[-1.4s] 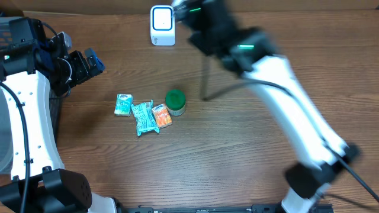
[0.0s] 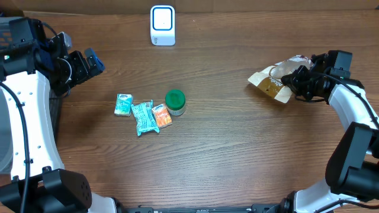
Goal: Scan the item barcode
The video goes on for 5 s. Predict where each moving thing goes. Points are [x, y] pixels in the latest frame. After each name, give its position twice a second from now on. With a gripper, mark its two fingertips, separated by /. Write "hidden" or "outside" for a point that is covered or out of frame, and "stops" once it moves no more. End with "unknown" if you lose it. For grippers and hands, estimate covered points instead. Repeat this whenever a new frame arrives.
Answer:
beige and brown snack pouch: [283, 78] [284, 82] [285, 86] [287, 90] stops
jar with green lid: [175, 102] [175, 102] [175, 102] [175, 102] [175, 102] [175, 102] [175, 102] [175, 102] [175, 102] [186, 104] [188, 105]
robot's right gripper: [283, 80]/[283, 80] [280, 89]/[291, 98] [274, 79]/[297, 92] [223, 77]/[249, 78] [197, 86]/[222, 81] [188, 73]/[214, 63] [172, 92]/[196, 77] [164, 97]/[188, 86] [164, 104]/[185, 96] [179, 107]/[193, 97] [186, 114]/[190, 95]

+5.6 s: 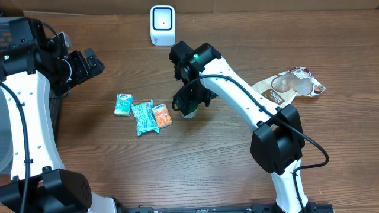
jar with green lid: [188, 105] [188, 105] [188, 105] [190, 106] [195, 104] [194, 100] [187, 98] [196, 101] [200, 100] stops
robot's right gripper: [185, 113]/[209, 98] [176, 96]/[203, 95] [177, 100]/[201, 101] [182, 106]/[200, 107] [190, 106]/[206, 105] [189, 99]/[201, 90] [189, 104]/[187, 90] [203, 112]/[195, 88] [190, 96]/[200, 71] [183, 86]/[209, 77] [188, 94]/[214, 94]

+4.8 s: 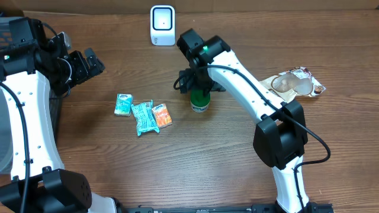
jar with green lid: [200, 100] [200, 100] [201, 99] [193, 96] [198, 99] [197, 100] [196, 100] [196, 100] [197, 100] [197, 100] [191, 95]
robot's right gripper: [187, 91]/[214, 89] [191, 97]/[212, 96] [193, 98]/[209, 94] [186, 100]/[196, 87] [193, 103]/[205, 95] [187, 99]/[205, 95] [186, 96]/[212, 87] [187, 98]/[210, 84] [188, 100]/[208, 86] [190, 102]/[207, 90] [192, 103]/[204, 94]

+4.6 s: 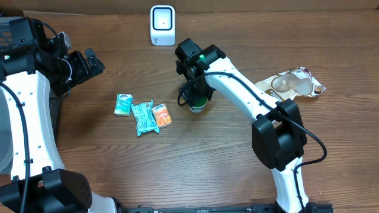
jar with green lid: [197, 100] [189, 94] [181, 88] [173, 82] [175, 73] [174, 59] [171, 38] [167, 18] [164, 4] [165, 2] hidden
robot's right gripper: [190, 102]/[206, 90] [192, 102]/[204, 94] [183, 99]/[196, 92] [176, 81]/[182, 75] [183, 73]/[187, 66] [176, 59]/[185, 49] [178, 6]/outside [173, 4]/outside [169, 14]/outside [170, 14]/outside [179, 15]/[190, 2]

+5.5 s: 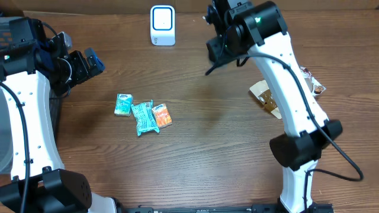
orange tissue packet: [162, 116] [162, 116] [162, 116] [162, 116] [162, 116] [162, 116] [162, 116] [162, 116] [162, 116] [170, 116] [187, 108]
robot's right gripper: [216, 59]/[231, 51] [233, 75]/[247, 71] [247, 67]/[262, 64] [259, 65]/[274, 63] [255, 69]/[274, 66] [252, 73]/[279, 69] [229, 56]/[255, 55] [191, 75]/[209, 74] [168, 109]/[180, 107] [170, 118]/[171, 118] [191, 110]/[193, 110]

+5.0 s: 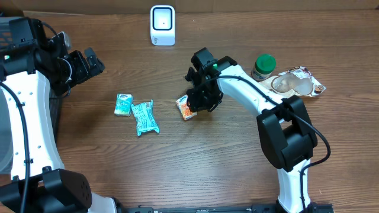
orange tissue packet: [187, 108] [187, 109] [187, 109] [187, 109] [187, 109] [186, 106] [184, 89] [182, 73] [182, 65] [181, 67] [172, 42]
robot's right gripper: [191, 110]/[193, 110] [195, 106]/[204, 103] [208, 84]/[217, 84] [200, 97]/[207, 97] [197, 100]/[204, 101] [191, 112]/[198, 112] [192, 116]/[192, 116] [187, 82]/[187, 82] [192, 75]/[192, 75] [190, 78]/[190, 78] [187, 91]/[187, 91]

